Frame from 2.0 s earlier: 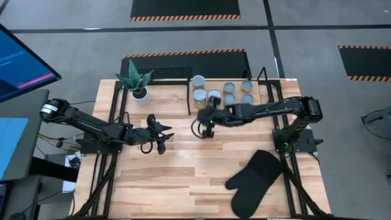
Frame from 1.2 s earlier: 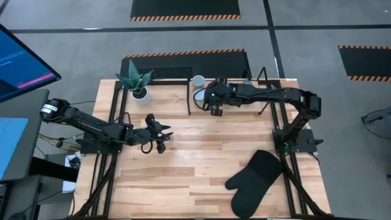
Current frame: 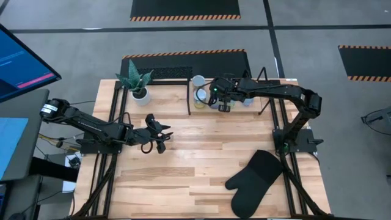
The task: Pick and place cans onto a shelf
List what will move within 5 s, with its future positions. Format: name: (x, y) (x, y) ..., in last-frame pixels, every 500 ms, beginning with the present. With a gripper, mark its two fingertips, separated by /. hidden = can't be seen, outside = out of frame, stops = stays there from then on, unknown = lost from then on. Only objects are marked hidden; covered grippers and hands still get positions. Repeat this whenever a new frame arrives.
robot's left gripper: (171, 127)/(173, 132) (171, 127)/(173, 132) (171, 127)/(173, 132) (171, 127)/(173, 132) (170, 127)/(172, 132) (171, 132)/(172, 137) (171, 132)/(173, 137) (171, 131)/(172, 136) (177, 133)/(178, 138) (177, 141)/(177, 146) (169, 134)/(169, 140)
robot's right gripper: (220, 94)/(221, 90) (218, 90)/(219, 86) (213, 110)/(215, 105) (203, 144)/(204, 138) (205, 151)/(206, 146) (200, 161)/(199, 155) (193, 152)/(193, 146) (185, 144)/(186, 139) (189, 137)/(190, 132) (187, 132)/(189, 127) (189, 138)/(190, 134)

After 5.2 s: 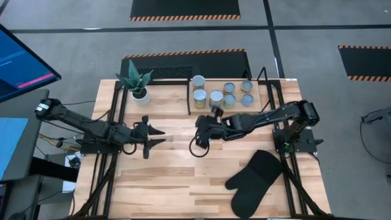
robot's left gripper: (165, 132)/(166, 138) (163, 133)/(163, 138) (159, 131)/(159, 136) (157, 121)/(159, 125) stops
robot's right gripper: (196, 127)/(199, 123) (234, 101)/(236, 97) (242, 101)/(245, 97) (232, 99)/(234, 95) (229, 98)/(230, 94) (230, 99)/(230, 98) (232, 98)/(232, 97) (233, 98)/(233, 97) (228, 94)/(229, 93) (229, 85)/(229, 84) (227, 83)/(228, 82)

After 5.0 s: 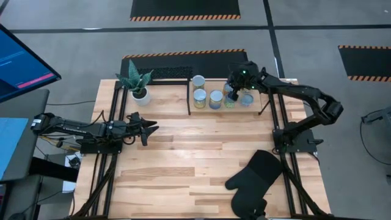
robot's left gripper: (157, 123)/(159, 127) (157, 123)/(159, 127) (157, 123)/(159, 127) (157, 123)/(159, 127) (157, 123)/(159, 127) (157, 123)/(159, 127) (158, 126)/(159, 130) (158, 128)/(159, 132) (158, 127)/(159, 132) (158, 128)/(159, 133) (158, 132)/(158, 137)
robot's right gripper: (227, 83)/(228, 82) (227, 86)/(227, 85) (229, 87)/(230, 86) (230, 87)/(230, 86) (230, 86)/(230, 85) (235, 81)/(236, 80) (241, 106)/(242, 105) (238, 124)/(238, 123) stops

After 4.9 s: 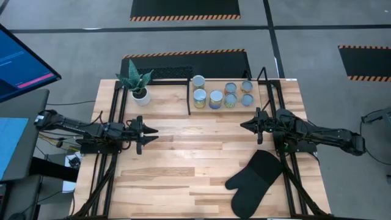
robot's left gripper: (158, 132)/(158, 137) (158, 133)/(158, 138) (158, 130)/(158, 136) (157, 132)/(157, 137) (153, 121)/(154, 126) stops
robot's right gripper: (240, 125)/(240, 124) (240, 125)/(240, 124) (240, 125)/(240, 124) (240, 125)/(240, 124) (240, 125)/(240, 124) (240, 125)/(240, 124) (242, 124)/(242, 122) (245, 133)/(245, 131) stops

